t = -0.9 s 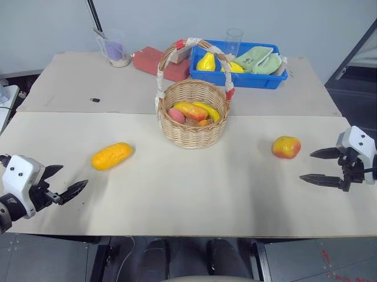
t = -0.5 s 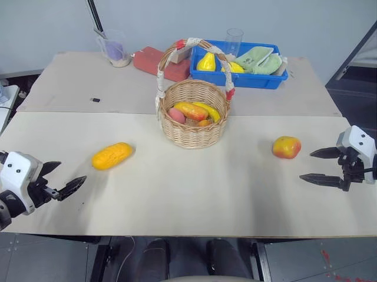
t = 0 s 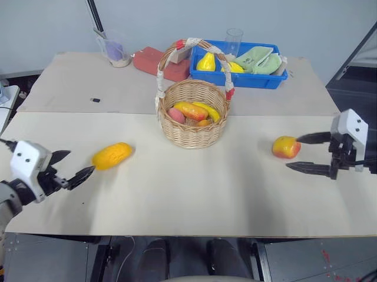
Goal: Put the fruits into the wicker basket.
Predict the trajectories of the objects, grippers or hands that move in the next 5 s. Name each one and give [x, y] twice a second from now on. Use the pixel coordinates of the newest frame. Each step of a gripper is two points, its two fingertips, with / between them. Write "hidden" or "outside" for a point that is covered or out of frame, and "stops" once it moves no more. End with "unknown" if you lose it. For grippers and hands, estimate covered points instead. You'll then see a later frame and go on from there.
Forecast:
orange papaya: [112, 156] [115, 155] [117, 153] [175, 106] [194, 113] [194, 118] [191, 119] stops
yellow-red apple: [286, 147] [286, 147] [286, 147] [292, 149] [293, 149] [289, 149] [283, 148] [277, 147] [212, 120] [184, 108] [176, 106]
left gripper: [71, 152]/[95, 167] [93, 149]/[113, 162] [115, 146]/[130, 157] [171, 97]/[185, 115] [192, 81]/[207, 106] [190, 94]/[204, 122] [187, 111]/[197, 141] [183, 128]/[191, 160] [153, 120]/[166, 148] [145, 117]/[161, 144] [152, 114]/[167, 143]
right gripper: [296, 140]/[286, 165] [269, 136]/[264, 166] [243, 132]/[242, 167] [263, 116]/[254, 149] [278, 118]/[262, 147] [279, 124]/[264, 148] [277, 131]/[264, 148] [276, 137]/[263, 149] [217, 99]/[199, 118] [211, 92]/[191, 114] [234, 85]/[211, 103]

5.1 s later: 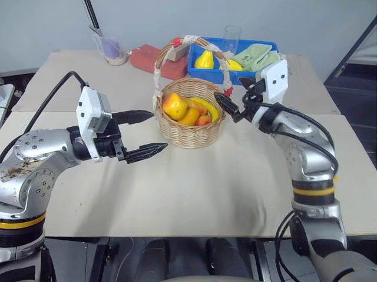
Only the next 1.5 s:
orange papaya: [188, 119] [189, 116] [204, 109] [241, 104]
yellow-red apple: [174, 106] [176, 103] [193, 95] [232, 88]
wicker basket: [191, 103] [192, 101] [210, 95] [249, 91]
right gripper: [239, 79]/[214, 93] [231, 83]/[215, 89] [243, 86]/[234, 86] [279, 88]/[267, 87]

